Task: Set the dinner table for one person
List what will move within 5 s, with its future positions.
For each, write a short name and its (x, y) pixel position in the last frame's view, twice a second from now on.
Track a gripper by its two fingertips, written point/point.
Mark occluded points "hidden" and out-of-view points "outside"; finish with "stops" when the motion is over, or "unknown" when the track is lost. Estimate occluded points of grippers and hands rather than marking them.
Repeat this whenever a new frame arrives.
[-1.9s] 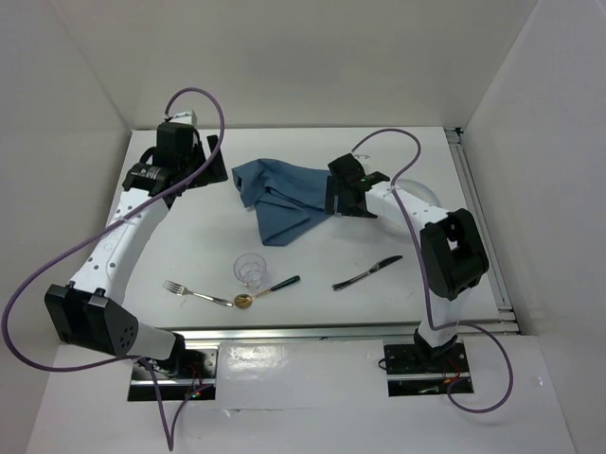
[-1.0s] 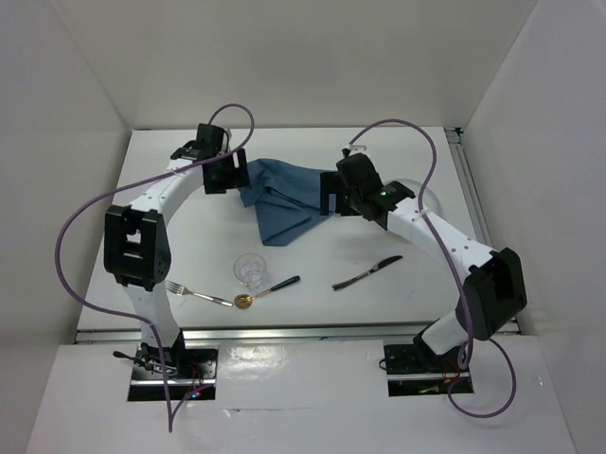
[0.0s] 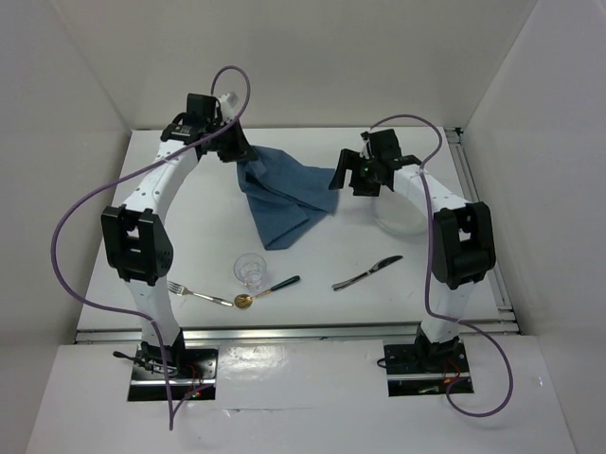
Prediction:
blue cloth placemat: (286, 195) (298, 202) (301, 204) (300, 203) (302, 203) (303, 193) (333, 162) (340, 176) stops
robot's left gripper: (256, 157)/(256, 157) (290, 170)/(290, 170) (297, 169)/(306, 168) (248, 238)/(268, 231) (258, 244)/(278, 235) (268, 225)/(268, 225) (201, 119)/(201, 119) (288, 196)/(292, 194) (303, 189)/(310, 182) (300, 179)/(311, 167) (299, 171)/(306, 163)
robot's right gripper: (331, 187)/(354, 193) (326, 193)/(349, 197) (357, 204)/(381, 211) (335, 204)/(350, 212) (325, 190)/(339, 200) (330, 173)/(330, 173) (351, 102)/(351, 102) (354, 139)/(354, 139) (371, 139)/(371, 139) stops

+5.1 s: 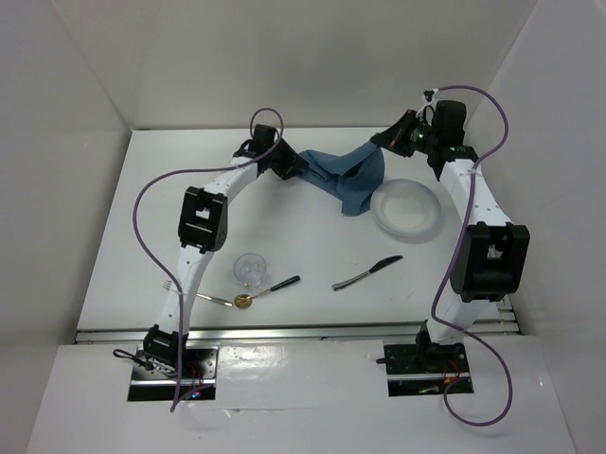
blue cloth placemat: (345, 177) (345, 177) (337, 173) (301, 124) (283, 182) (283, 203) (285, 205) (290, 211) (296, 210) stops
robot's left gripper: (300, 173)/(307, 164) (310, 168)/(315, 160) (306, 164)/(306, 164) (225, 76)/(225, 76) (198, 205)/(210, 183) (212, 174)/(212, 174) (225, 208)/(225, 208) (238, 212)/(238, 212) (241, 217)/(241, 217) (228, 179)/(240, 174) (224, 194)/(237, 189)
robot's right gripper: (374, 139)/(374, 139) (373, 140)/(373, 140) (373, 139)/(373, 139) (374, 90)/(374, 90) (350, 186)/(364, 192) (361, 192)/(361, 192) (334, 199)/(334, 199) (348, 215)/(348, 215) (348, 203)/(348, 203) (385, 163)/(406, 178) (409, 223)/(425, 245)

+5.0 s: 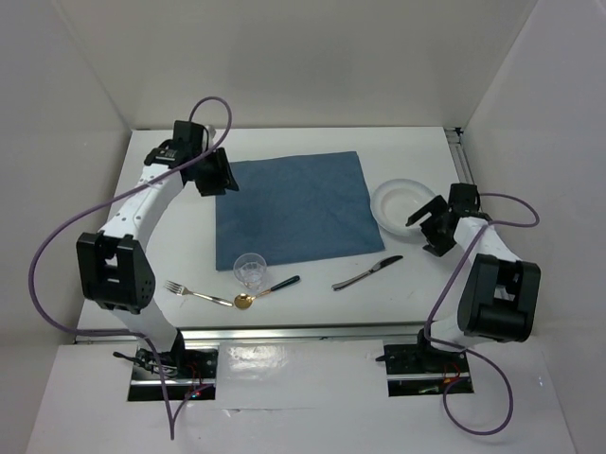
white plate: (406, 208) (405, 205) (400, 192) (381, 181) (325, 189) (301, 197) (297, 204) stops
clear drinking glass: (250, 270) (250, 270) (250, 270) (250, 270) (250, 270) (250, 270) (250, 270) (250, 270) (251, 270) (258, 260) (291, 190)
robot's left gripper: (224, 192)/(237, 187) (224, 200)/(237, 196) (222, 200)/(235, 196) (212, 230)/(222, 225) (218, 213)/(227, 209) (219, 201)/(229, 197) (202, 195)/(226, 186) (214, 240)/(241, 236) (178, 234)/(205, 221) (172, 246)/(200, 231) (177, 254)/(204, 239)
robot's right gripper: (409, 225)/(425, 247) (410, 224)/(418, 236) (423, 212)/(423, 213) (379, 177)/(381, 179) (329, 198)/(330, 199) (319, 204)/(321, 206) (318, 190)/(338, 205) (347, 183)/(371, 194) (257, 264)/(282, 253) (264, 260)/(264, 260) (318, 155)/(320, 155)

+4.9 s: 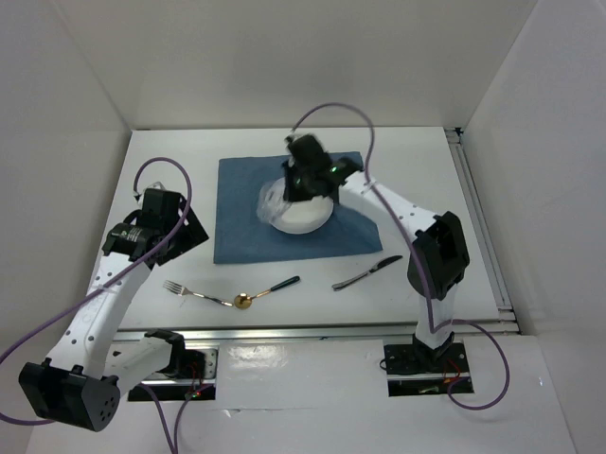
clear drinking glass: (274, 202) (346, 151) (347, 158) stops
silver fork: (198, 294) (198, 294) (198, 294) (198, 294) (198, 294) (194, 286) (193, 249) (230, 205) (238, 205) (239, 211) (240, 214)
robot's left gripper: (176, 252)/(202, 237) (177, 262)/(206, 247) (185, 277)/(212, 259) (190, 287)/(214, 266) (194, 303)/(213, 279) (199, 305)/(207, 293) (193, 257)/(193, 257) (231, 205)/(231, 205) (239, 211)/(239, 211) (237, 217)/(242, 217) (227, 211)/(247, 210)
robot's right gripper: (287, 197)/(289, 197) (359, 149)/(360, 149) (358, 159)/(363, 161) (346, 151)/(371, 160) (348, 124)/(375, 134) (339, 159)/(366, 166) (346, 164)/(374, 172) (384, 204)/(409, 219) (371, 251)/(392, 268) (362, 263)/(383, 280) (353, 277)/(368, 288)

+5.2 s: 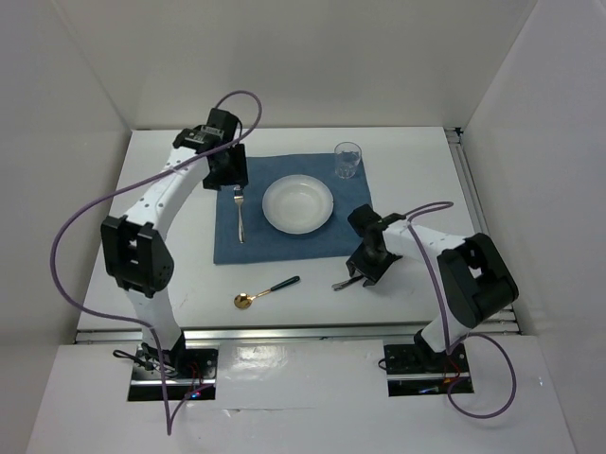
silver table knife: (367, 272) (366, 274) (374, 262) (379, 233) (356, 213) (349, 209) stops
robot's left gripper: (220, 189)/(242, 186) (216, 188)/(238, 186) (215, 190)/(237, 187) (215, 189)/(237, 186) (215, 194)/(237, 192) (213, 202)/(235, 199) (211, 201)/(234, 198) (209, 215)/(231, 211) (218, 263)/(239, 254) (168, 221)/(189, 206) (160, 226)/(180, 212)
robot's right gripper: (353, 275)/(365, 284) (359, 278)/(363, 282) (376, 275)/(380, 278) (376, 234)/(381, 235) (355, 218)/(360, 217) (349, 217)/(353, 217) (348, 213)/(363, 212) (307, 237)/(331, 229) (289, 265)/(309, 250) (272, 279)/(282, 259) (281, 298)/(288, 278)

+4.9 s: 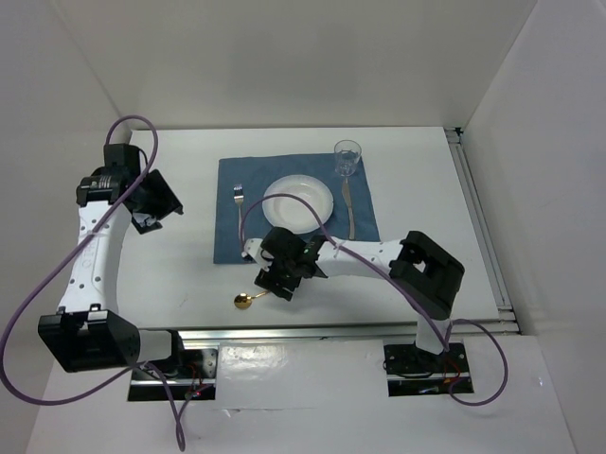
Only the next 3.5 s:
gold spoon with dark handle: (266, 292) (266, 289) (273, 291) (320, 232) (357, 207) (352, 208) (346, 209) (345, 209)
robot's right gripper: (278, 295)/(286, 275) (277, 293)/(282, 280) (282, 296)/(283, 294) (323, 244)/(326, 242) (357, 215)/(361, 216) (354, 215)/(357, 215) (344, 214)/(350, 214) (336, 203)/(360, 206)

